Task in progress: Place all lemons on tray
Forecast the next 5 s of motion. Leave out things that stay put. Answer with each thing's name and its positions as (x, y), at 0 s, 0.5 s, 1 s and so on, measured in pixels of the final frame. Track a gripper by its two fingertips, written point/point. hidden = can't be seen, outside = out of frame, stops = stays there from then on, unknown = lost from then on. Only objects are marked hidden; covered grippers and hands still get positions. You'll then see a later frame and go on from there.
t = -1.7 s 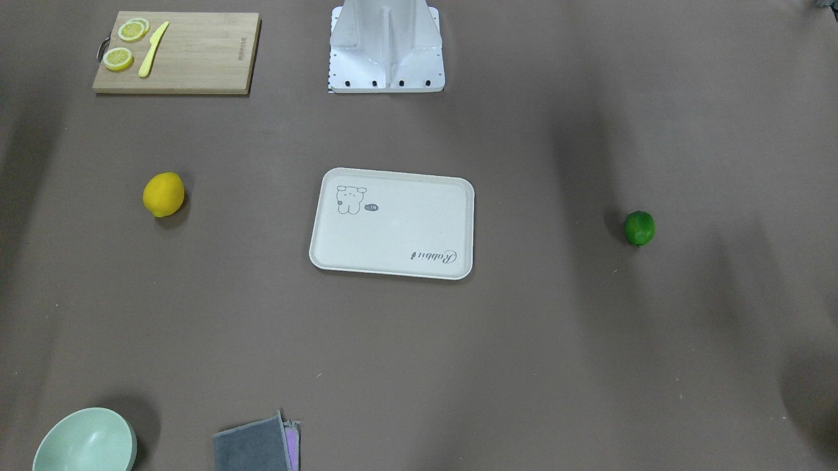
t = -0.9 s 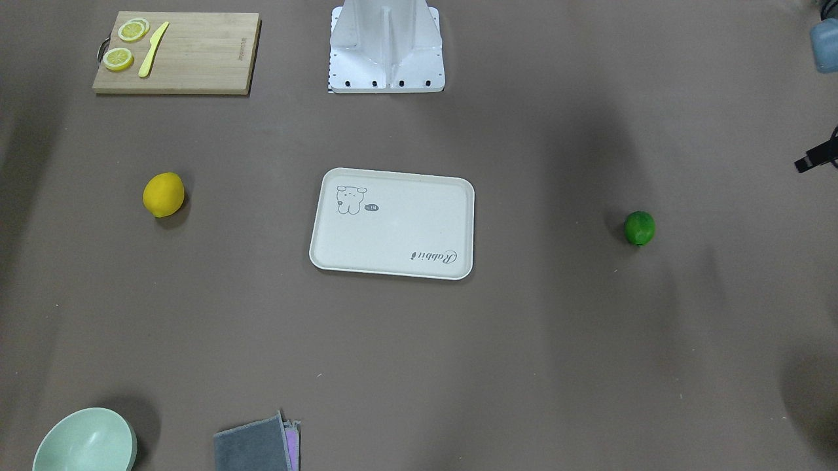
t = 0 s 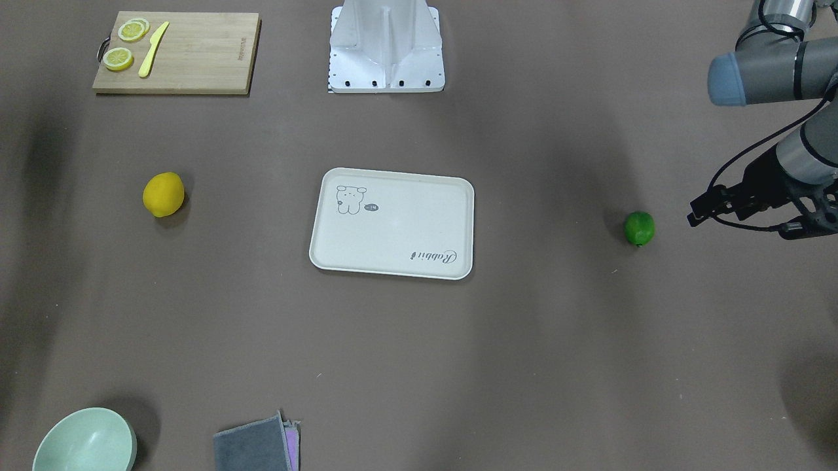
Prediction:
yellow lemon: (164, 195) (164, 195) (164, 195) (165, 195) (169, 195) (174, 195) (172, 193) (194, 198) (227, 206) (266, 214) (346, 217)
green lime: (639, 228) (639, 228) (639, 228) (639, 226) (640, 223) (641, 220) (663, 203) (631, 202) (575, 208) (521, 216) (474, 234)
robot's left gripper: (736, 217)/(691, 222) (703, 218)/(662, 223) (671, 215)/(632, 221) (659, 219)/(624, 223) (650, 221)/(622, 224) (645, 214)/(625, 217) (664, 196)/(643, 199) (676, 186)/(651, 190) (603, 199)/(575, 205) (528, 202)/(502, 209) (483, 222)/(459, 231)
robot's right gripper: outside (97, 221)/(51, 220) (171, 200)/(127, 199) (184, 196)/(140, 195) (187, 192)/(144, 190) (195, 186)/(152, 184) (197, 185)/(155, 183) (195, 186)/(166, 185) (199, 194)/(170, 194) (293, 203)/(263, 206) (362, 207)/(333, 209)

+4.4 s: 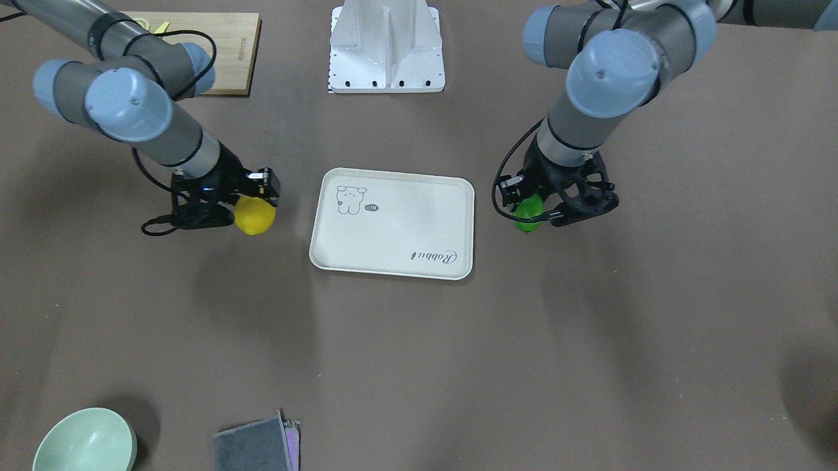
yellow lemon: (254, 213) (334, 217) (348, 221) (350, 224) stops
green lime: (528, 213) (481, 232) (461, 233) (452, 230) (451, 228) stops
robot's left gripper: (538, 200)/(511, 207) (487, 220)/(462, 228) (471, 226)/(447, 234) (457, 218)/(435, 226) (457, 215)/(434, 223) (471, 198)/(431, 212) (537, 176)/(493, 188) (693, 172)/(647, 180) (808, 145)/(762, 152) outside/(802, 135) outside/(808, 139)
robot's right gripper: (277, 201)/(248, 205) (358, 207)/(329, 210) (373, 202)/(336, 205) (333, 218)/(287, 217) (182, 235)/(136, 229) (33, 234)/outside outside outside outside stops

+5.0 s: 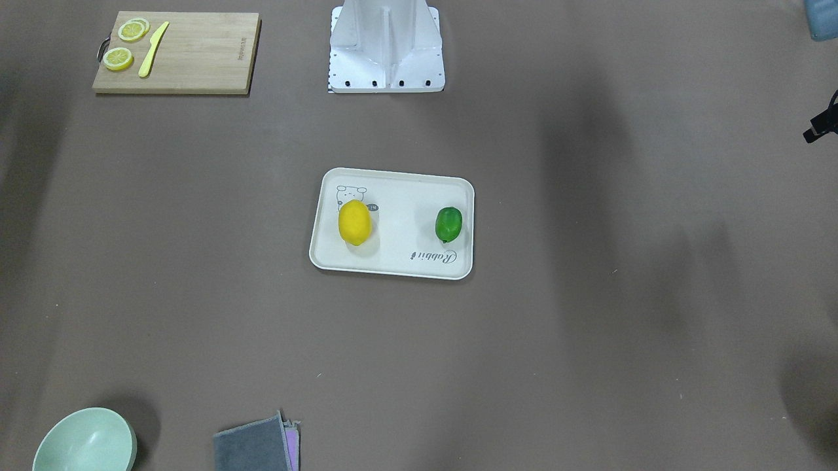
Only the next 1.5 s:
robot's left gripper: outside/(808, 139) outside outside outside

